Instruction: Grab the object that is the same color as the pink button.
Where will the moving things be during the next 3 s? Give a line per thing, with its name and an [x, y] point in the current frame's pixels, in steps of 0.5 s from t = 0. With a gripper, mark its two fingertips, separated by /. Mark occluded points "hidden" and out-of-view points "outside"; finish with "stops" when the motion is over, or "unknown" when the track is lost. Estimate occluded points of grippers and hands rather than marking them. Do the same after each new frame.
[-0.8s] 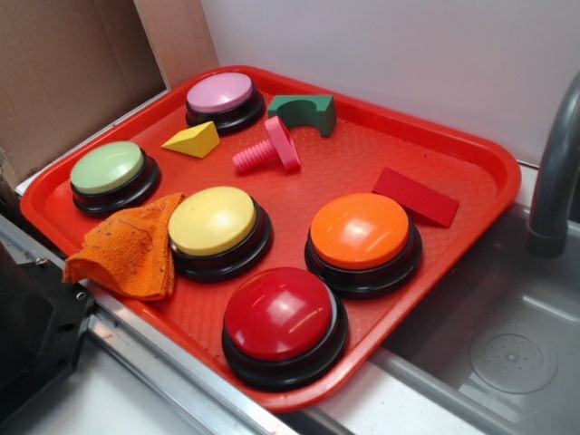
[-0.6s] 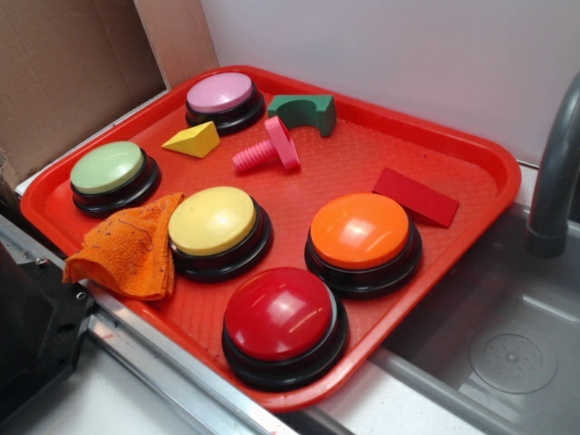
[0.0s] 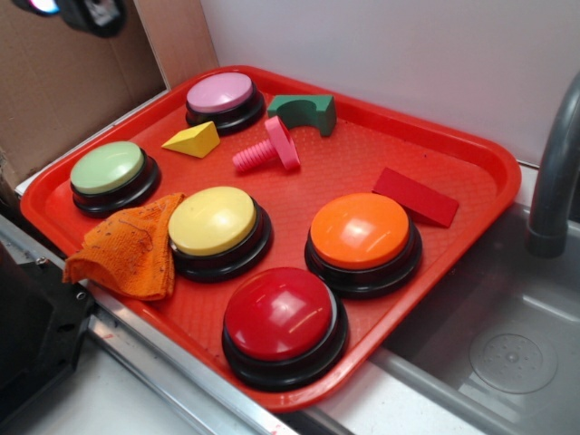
pink toy bolt: [269, 148] [269, 148] [269, 148] [269, 148] [228, 106] [177, 53] [147, 22]
robot's right gripper: [60, 14]/[108, 27] [198, 70]/[247, 90] [250, 119]/[301, 142] [265, 144]/[311, 168] [253, 151]/[298, 172] [210, 105]/[261, 121] [118, 11]/[179, 8]

